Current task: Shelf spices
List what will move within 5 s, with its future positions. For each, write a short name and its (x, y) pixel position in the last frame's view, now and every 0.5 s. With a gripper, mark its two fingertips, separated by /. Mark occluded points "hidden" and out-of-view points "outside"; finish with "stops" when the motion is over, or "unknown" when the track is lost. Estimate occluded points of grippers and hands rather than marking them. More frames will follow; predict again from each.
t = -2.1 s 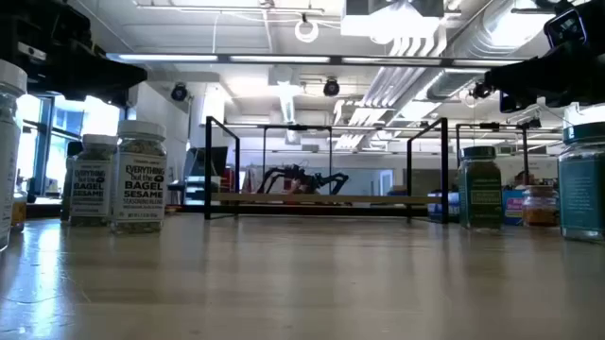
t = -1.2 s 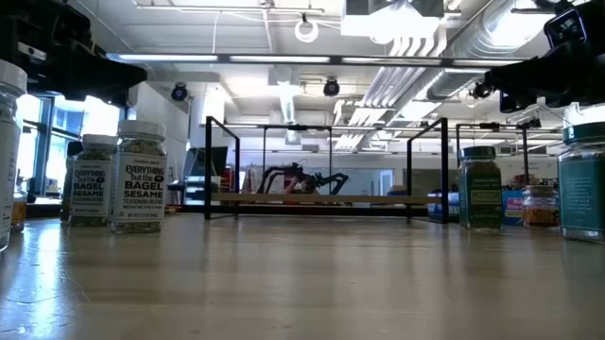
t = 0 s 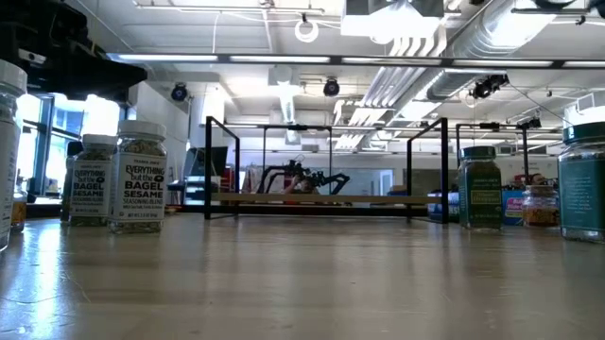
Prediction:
green spice jar: (480, 189) (480, 189) (480, 189) (480, 189) (477, 189) (473, 189) (428, 144) (368, 131) (379, 159) (381, 164) (382, 169)
robot's right gripper: outside (373, 5)/(374, 8) (489, 82)/(474, 96) (496, 135)/(483, 138) (489, 161)/(477, 162) (473, 162)/(461, 163) (415, 104)/(419, 113) (365, 114)/(369, 115) (375, 142)/(378, 144) (378, 156)/(381, 157) (378, 159)/(382, 161)

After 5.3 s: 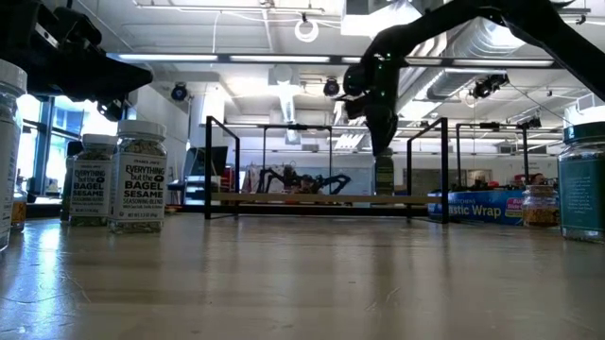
green spice jar: (591, 182) (591, 182) (591, 182) (591, 182) (591, 182) (591, 182) (591, 182) (594, 182) (597, 182) (534, 144) (410, 137)
robot's right gripper: (375, 154)/(378, 156) (363, 86)/(366, 92) (431, 50)/(429, 62) (580, 78)/(535, 100) outside/(569, 119) outside/(573, 135) outside/(553, 140) outside/(560, 140) outside/(584, 158) (580, 124)/(551, 135) (388, 108)/(386, 112)

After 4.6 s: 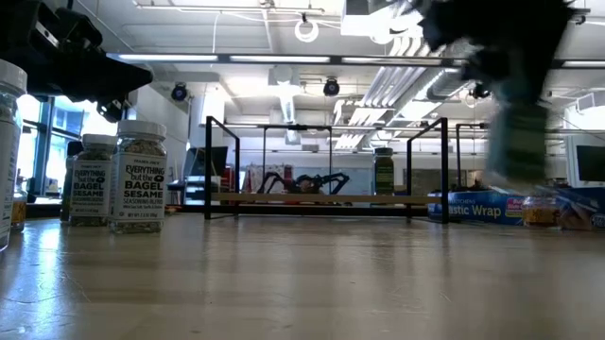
green spice jar: (518, 135) (383, 137) (387, 155) (390, 166) stops
robot's right gripper: (514, 100)/(499, 113) (391, 124)/(388, 125) (399, 145)/(397, 146) (393, 146)/(389, 148) (395, 147)/(390, 147) (396, 147)/(391, 145) (395, 146)/(390, 144) (401, 134)/(392, 128) (387, 139)/(382, 137) (398, 184)/(397, 182) (398, 185)/(398, 183)

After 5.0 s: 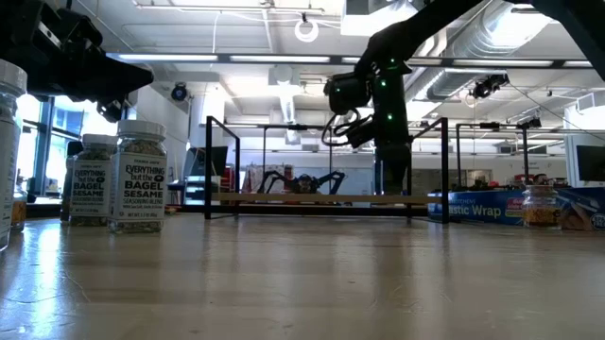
robot's left gripper: (154, 79)/(154, 79) (154, 79)/(154, 79) (154, 79)/(154, 79) (154, 79)/(154, 79) (154, 79)/(154, 79) (154, 79)/(154, 79) (154, 78)/(154, 78) (162, 77)/(162, 77) (164, 67)/(163, 65) (150, 138)/(147, 126) (146, 165)/(139, 161)
robot's right gripper: (398, 185)/(398, 183) (405, 147)/(404, 146) (390, 133)/(392, 133) (389, 146)/(391, 146) (386, 146)/(387, 145) (383, 145)/(384, 145) (377, 86)/(379, 87) (368, 24)/(368, 29) (349, 91)/(350, 91) (339, 110)/(341, 111) (340, 109)/(341, 110)

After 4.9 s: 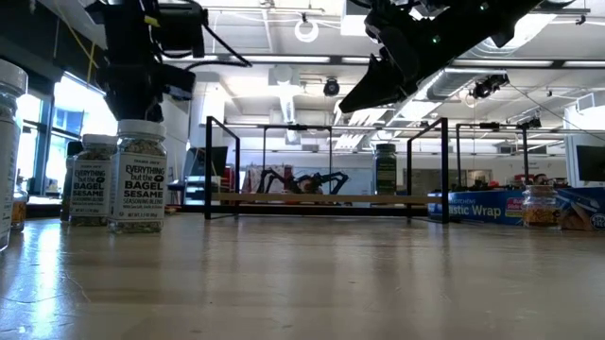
green oregano jar: hidden (169, 176) (271, 182) (324, 181) (307, 194) (290, 207) (291, 210) (305, 208) (319, 206) (332, 167) (331, 152)
white-lidded bagel seasoning jar: (139, 177) (139, 177) (139, 177) (139, 177) (139, 177) (139, 177) (136, 177) (132, 177) (128, 177) stops
robot's left gripper: (147, 161)/(140, 156) (159, 166)/(156, 160) (273, 169)/(272, 156) (315, 129)/(313, 108) (279, 181)/(287, 164) (277, 178)/(291, 175) (232, 196)/(236, 192) (251, 226)/(252, 224) (299, 222)/(303, 214) (322, 138)/(328, 116) (314, 131)/(323, 102)
robot's right gripper: (340, 109)/(341, 110) (349, 112)/(349, 113) (366, 106)/(366, 107) (387, 126)/(388, 127) (369, 162)/(371, 164) (344, 192)/(346, 194) (358, 187)/(358, 187) (350, 211)/(352, 211) (342, 223)/(343, 222) (355, 155)/(356, 160) (357, 139)/(358, 149)

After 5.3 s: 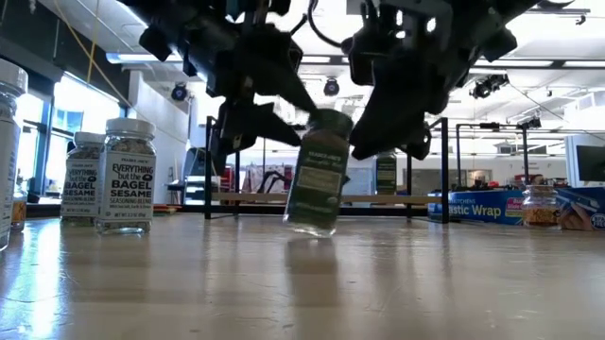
green oregano jar: (320, 172) (325, 176) (326, 177) (352, 176) (372, 175) (385, 175) (394, 177) (396, 177) (391, 176) (392, 169) (392, 161)
robot's left gripper: (300, 144)/(311, 116) (294, 150)/(303, 124) (267, 154)/(269, 132) (331, 181)/(333, 168) (340, 180)/(344, 168) (344, 174)/(349, 161) (337, 160)/(341, 147) (343, 155)/(346, 143) (341, 157)/(345, 145) (308, 171)/(311, 165) (307, 168)/(310, 162)
robot's right gripper: (350, 144)/(352, 154) (355, 147)/(355, 156) (383, 132)/(381, 137) (378, 124)/(368, 138) (375, 124)/(355, 130) (369, 129)/(353, 137) (396, 126)/(366, 127) (416, 132)/(369, 132) (393, 132)/(363, 138) (382, 99)/(377, 101) (378, 142)/(379, 143)

